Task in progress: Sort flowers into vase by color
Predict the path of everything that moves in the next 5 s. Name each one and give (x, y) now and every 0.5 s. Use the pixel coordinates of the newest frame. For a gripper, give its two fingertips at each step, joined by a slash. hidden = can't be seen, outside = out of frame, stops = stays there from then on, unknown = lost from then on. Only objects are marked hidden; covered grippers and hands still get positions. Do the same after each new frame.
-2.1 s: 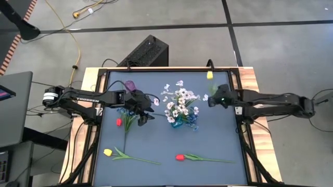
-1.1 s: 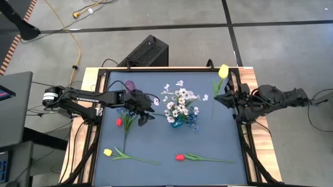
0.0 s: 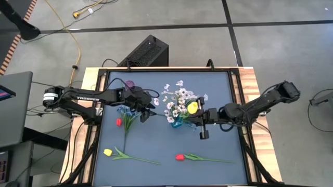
yellow tulip: (188, 113) (190, 108) (192, 103) (190, 104) (183, 106) (182, 110) (182, 113) (181, 116) (178, 118) (173, 118) (169, 115)
robot's left gripper: (155, 108)/(156, 114) (155, 108)/(156, 114) (155, 108)/(156, 114) (155, 109)/(156, 114) (155, 109)/(156, 114) (155, 109)/(156, 114) (155, 108)/(157, 114) (155, 109)/(157, 114) (155, 118)/(156, 123) (153, 137)/(155, 141) (140, 160)/(139, 164)
robot's right gripper: (184, 118)/(184, 118) (188, 108)/(188, 108) (185, 108)/(185, 108) (183, 108)/(183, 108) (178, 113)/(178, 113) (176, 116)/(176, 115) (177, 117)/(177, 113) (183, 121)/(182, 113) (196, 133)/(193, 125) (203, 144)/(199, 136) (194, 154)/(191, 145)

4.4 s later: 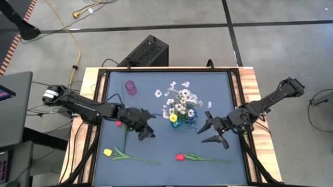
yellow tulip: (174, 118) (170, 116) (166, 113) stops
yellow tulip: (126, 156) (126, 156) (126, 156) (126, 156) (126, 156) (126, 157) (129, 147) (134, 131) (139, 119) (146, 113) (148, 114)
robot's left gripper: (154, 132)/(155, 136) (142, 156)/(142, 160) (134, 160)/(132, 166) (133, 156)/(132, 163) (137, 154)/(136, 160) (136, 155)/(135, 159) (137, 157)/(137, 157) (149, 140)/(149, 140) (160, 127)/(160, 127) (168, 125)/(168, 125) (168, 125)/(168, 125)
robot's right gripper: (202, 142)/(198, 134) (198, 154)/(194, 145) (185, 166)/(182, 157) (180, 172)/(178, 163) (180, 169)/(177, 160) (180, 169)/(177, 160) (179, 171)/(177, 162) (186, 167)/(184, 158) (181, 142)/(182, 137) (177, 139)/(177, 135) (177, 138)/(177, 137)

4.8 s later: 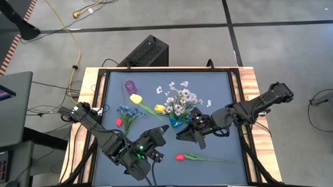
yellow tulip: (149, 111) (147, 118) (145, 124) (147, 123) (151, 119) (154, 115) (155, 115) (152, 119) (159, 106) (170, 94) (166, 89)
robot's left gripper: (168, 125)/(168, 125) (169, 128)/(169, 128) (170, 126)/(168, 128) (166, 124)/(166, 125) (166, 124)/(166, 124) (171, 127)/(171, 127) (172, 123)/(172, 123) (173, 126)/(172, 127) (169, 129)/(167, 133) (159, 120)/(160, 128) (161, 108)/(161, 115)
robot's right gripper: (177, 138)/(177, 136) (178, 139)/(178, 139) (181, 138)/(181, 138) (180, 135)/(180, 135) (178, 136)/(179, 133) (176, 138)/(177, 131) (177, 138)/(177, 135) (178, 138)/(178, 138) (179, 128)/(179, 128) (182, 117)/(182, 116) (185, 118)/(185, 118)

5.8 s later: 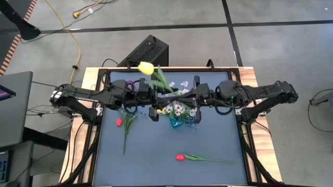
yellow tulip: (160, 81) (162, 73) (155, 69) (144, 50) (145, 47) (154, 62) (161, 74) (160, 75) (159, 75) (160, 76) (161, 79)
robot's left gripper: (178, 90)/(178, 97) (176, 82)/(176, 88) (173, 81)/(173, 82) (152, 57)/(152, 57) (153, 60)/(153, 60) (161, 82)/(161, 82) (169, 90)/(169, 90) (170, 94)/(170, 94) (169, 89)/(169, 89) (169, 92)/(169, 92) (170, 94)/(170, 94)
robot's right gripper: (175, 99)/(175, 98) (174, 90)/(174, 90) (174, 91)/(175, 87) (194, 98)/(194, 90) (208, 100)/(209, 93) (213, 104)/(214, 97) (208, 111)/(208, 111) (204, 113)/(204, 112) (204, 111)/(204, 111) stops

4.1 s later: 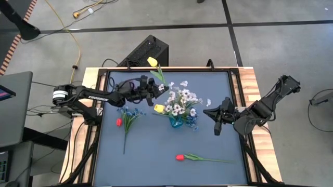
yellow tulip: (159, 75) (160, 77) (162, 79) (163, 81) (164, 88) (165, 97) (166, 103) (167, 103) (169, 104) stops
robot's left gripper: (169, 89)/(169, 89) (169, 91)/(169, 91) (170, 93)/(170, 93) (170, 94)/(170, 94) (170, 99)/(170, 99) (171, 103)/(171, 103) (171, 112)/(171, 112) (171, 114)/(171, 114) (175, 114)/(175, 114) stops

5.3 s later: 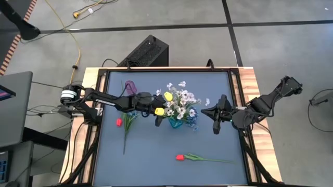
red tulip: (198, 158) (198, 158) (198, 158) (198, 158) (198, 158) (197, 154) (194, 145) (191, 137) (187, 113) (186, 87) (184, 75)
robot's left gripper: (174, 112)/(174, 116) (168, 108)/(168, 111) (150, 108)/(151, 111) (151, 118)/(152, 122) (150, 121)/(150, 125) (150, 121)/(150, 126) (153, 117)/(153, 121) (152, 113)/(152, 117) (147, 102)/(147, 106) (149, 89)/(149, 94) (170, 94)/(170, 99)
robot's right gripper: (201, 111)/(201, 111) (201, 114)/(201, 113) (199, 139)/(199, 138) (199, 156)/(199, 155) (200, 161)/(202, 156) (207, 163)/(208, 159) (209, 162)/(209, 161) (202, 150)/(202, 150) (190, 122)/(190, 122) (178, 100)/(178, 99) (176, 88)/(176, 88)

